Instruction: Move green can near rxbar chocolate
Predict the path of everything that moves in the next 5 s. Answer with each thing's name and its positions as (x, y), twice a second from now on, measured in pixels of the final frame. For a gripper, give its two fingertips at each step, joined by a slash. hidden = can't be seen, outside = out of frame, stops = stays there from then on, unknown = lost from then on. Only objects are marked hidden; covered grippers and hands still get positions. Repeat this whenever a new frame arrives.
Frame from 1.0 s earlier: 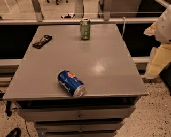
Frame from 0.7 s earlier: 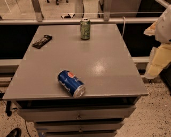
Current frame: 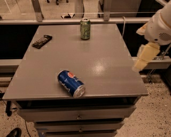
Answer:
green can: (85, 29) (85, 29) (85, 29) (85, 29) (85, 29) (84, 28) (82, 26) (80, 24) (69, 22) (54, 27) (48, 31)
robot gripper with yellow fingers: (135, 70)/(137, 32) (116, 57)/(123, 27) (101, 44)/(112, 21) (94, 40)/(105, 20) (86, 36)/(98, 19) (80, 32)/(92, 19) (78, 29)/(87, 18) (75, 26)/(82, 18) (64, 23)/(69, 16) (49, 27)/(54, 20) (43, 31)/(48, 24)

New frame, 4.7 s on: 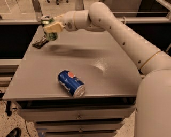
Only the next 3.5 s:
green can: (49, 28) (48, 32) (46, 35) (46, 37) (47, 37) (48, 35) stops
robot gripper with yellow fingers: (44, 29)/(49, 21) (43, 33)/(48, 25) (41, 36)/(46, 28) (41, 39)/(46, 31) (42, 39)/(48, 30) (46, 40)/(54, 28) (57, 43)/(68, 26) (67, 44)/(79, 25)

